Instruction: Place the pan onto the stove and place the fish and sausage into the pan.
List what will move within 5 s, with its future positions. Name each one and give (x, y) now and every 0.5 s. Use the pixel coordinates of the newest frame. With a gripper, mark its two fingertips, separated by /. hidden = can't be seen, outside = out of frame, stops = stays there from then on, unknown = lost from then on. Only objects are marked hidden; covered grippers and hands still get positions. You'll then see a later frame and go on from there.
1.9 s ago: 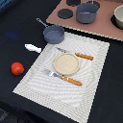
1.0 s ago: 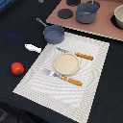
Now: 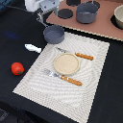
small gray frying pan: (53, 33) (53, 33) (53, 33) (53, 33) (53, 33) (53, 33) (53, 33) (55, 34) (59, 25) (63, 8) (63, 6)
gripper: (43, 18)/(55, 12) (43, 27)/(55, 21) (42, 36)/(54, 30) (42, 39)/(54, 33) (40, 41)/(52, 35) (41, 41)/(51, 36) (45, 40)/(48, 38) (47, 39)/(47, 39) (49, 31)/(50, 31) (54, 13)/(54, 13) (58, 2)/(58, 2)

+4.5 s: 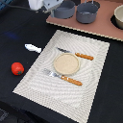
small gray frying pan: (63, 8) (63, 6) (63, 5) (63, 4) (64, 6) (64, 8) (64, 9) stops
gripper: (54, 13)/(54, 13) (58, 2)/(58, 2) (58, 2)/(58, 2) (58, 8)/(58, 8) (59, 12)/(59, 11) (60, 14)/(61, 14) (60, 14)/(63, 10) (55, 3)/outside (47, 10)/(56, 2) (38, 23)/(47, 14) (33, 36)/(41, 25)

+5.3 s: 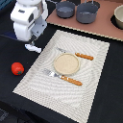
white toy fish: (33, 48) (33, 48) (33, 48) (33, 48) (33, 48) (41, 34) (50, 17) (56, 6) (61, 1) (67, 1) (68, 4)
gripper: (32, 42)/(40, 32) (31, 50)/(39, 39) (31, 53)/(39, 44) (32, 53)/(38, 44) (34, 50)/(36, 47) (42, 37)/(44, 35) (52, 15)/(54, 13) (59, 5)/(60, 3) outside outside (72, 2)/outside

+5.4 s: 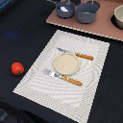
red toy tomato: (17, 69) (17, 69) (17, 69) (17, 69) (17, 69) (17, 69) (17, 69) (17, 69) (17, 69) (17, 69) (23, 66)
gripper: (69, 1)/outside outside outside (53, 9)/(63, 1) (40, 23)/(52, 14) (27, 39)/(41, 29) (16, 58)/(33, 47) (10, 66)/(28, 56) (9, 71)/(26, 62) (8, 75)/(25, 66) (12, 74)/(22, 68)

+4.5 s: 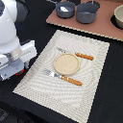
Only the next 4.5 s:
red toy tomato: (17, 69) (23, 66) (29, 62) (39, 46) (48, 30) (57, 16) (61, 8) (64, 2) (65, 2) (66, 3)
gripper: (8, 75)/(25, 66) (12, 74)/(22, 68) (26, 65)/(35, 59) (37, 44)/(45, 38) (48, 30)/(55, 24) (55, 20)/(61, 15) (61, 11)/(66, 6) (64, 4)/outside (64, 2)/outside outside

